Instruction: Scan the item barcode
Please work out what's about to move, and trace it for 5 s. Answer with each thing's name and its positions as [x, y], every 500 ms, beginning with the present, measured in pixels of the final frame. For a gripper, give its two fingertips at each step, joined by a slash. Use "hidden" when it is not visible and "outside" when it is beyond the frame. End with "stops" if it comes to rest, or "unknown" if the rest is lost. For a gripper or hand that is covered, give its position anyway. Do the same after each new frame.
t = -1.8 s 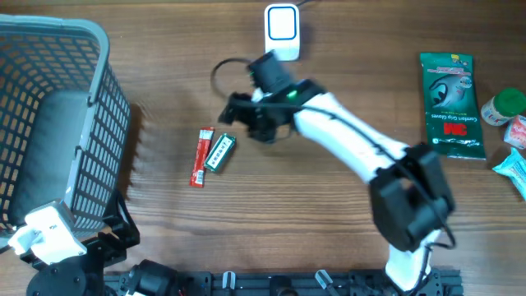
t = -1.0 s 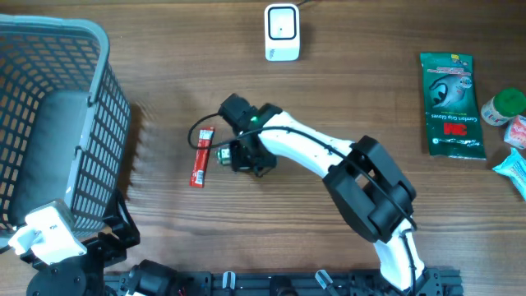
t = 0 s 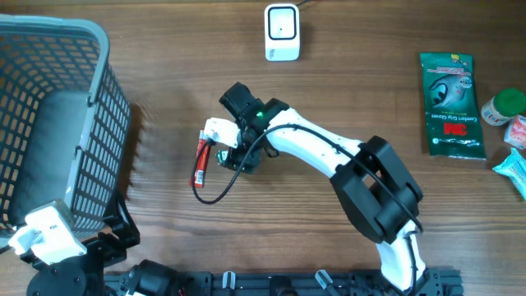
small green and white box: [237, 160] [237, 157] [232, 153] [228, 152] [228, 153] [229, 155] [237, 160] hidden hidden [279, 8] [276, 13]
robot's right gripper: [232, 168]/[238, 140] [236, 166]/[240, 146] [235, 159]/[238, 150] [229, 168]/[243, 136] [215, 155]/[231, 127] [214, 155]/[223, 141] [226, 159]/[231, 153] [236, 139]/[238, 138] [264, 24]/[268, 18] [271, 5]/[274, 0] [270, 12]/[273, 7]

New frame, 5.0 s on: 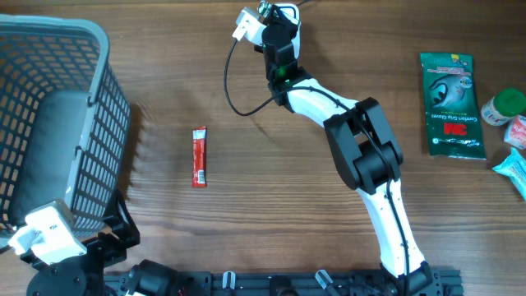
small green and white box: [276, 13] hidden hidden [498, 78] stops
red stick sachet: [199, 157] [199, 157] [199, 157] [199, 157] [199, 157] [246, 136] [282, 122] [283, 124] [296, 129] [311, 135] [295, 85]
robot's right gripper: [270, 12]/[273, 7] [403, 25]/[409, 22] [419, 44]/[458, 51] [202, 135]/[231, 125] [193, 145]/[201, 140] [242, 132]/[242, 132] [274, 112]/[303, 105] [272, 118]/[290, 113] [292, 123]/[293, 123] [320, 135]/[320, 135] [302, 69]/[302, 70]

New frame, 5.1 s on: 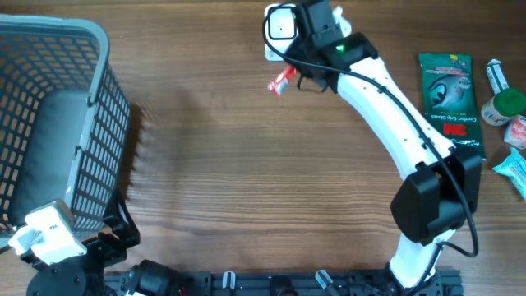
red stick sachet: [291, 72] [279, 2] [300, 8] [285, 15] [281, 8] [290, 8] [303, 11] [299, 11] [296, 10] [300, 14] [315, 24]
robot's right gripper: [300, 52]/[300, 53] outside [300, 17]/[300, 16] outside outside [285, 4]/[285, 4] outside outside outside [291, 14]/[291, 14] [303, 14]/[303, 14]

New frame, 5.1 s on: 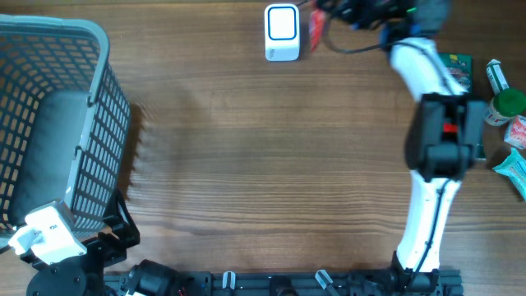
red stick sachet: [317, 25] [450, 40] [480, 67] stops
robot's left gripper: [60, 213]/[117, 193] [60, 213]/[117, 193] [60, 213]/[117, 193] [60, 213]/[117, 193] [60, 213]/[117, 193] [60, 213]/[117, 193] [60, 213]/[117, 193] [60, 213]/[117, 193] [60, 213]/[117, 193] [60, 213]/[117, 193] [89, 177]/[138, 161]
robot's right gripper: [323, 2]/[323, 2] [483, 22]/[483, 22] [488, 21]/[518, 33] outside [443, 51]/[499, 27] [405, 148]/[476, 109] [381, 158]/[437, 138] [381, 148]/[430, 139] [373, 153]/[418, 147] stops

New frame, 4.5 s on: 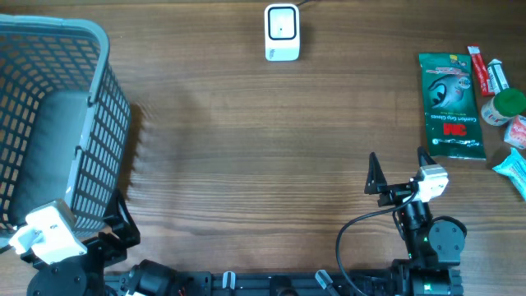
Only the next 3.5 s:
robot's left gripper: [60, 213]/[117, 193] [91, 172]/[140, 157] [132, 149]/[179, 152] [133, 158]/[176, 155] stops

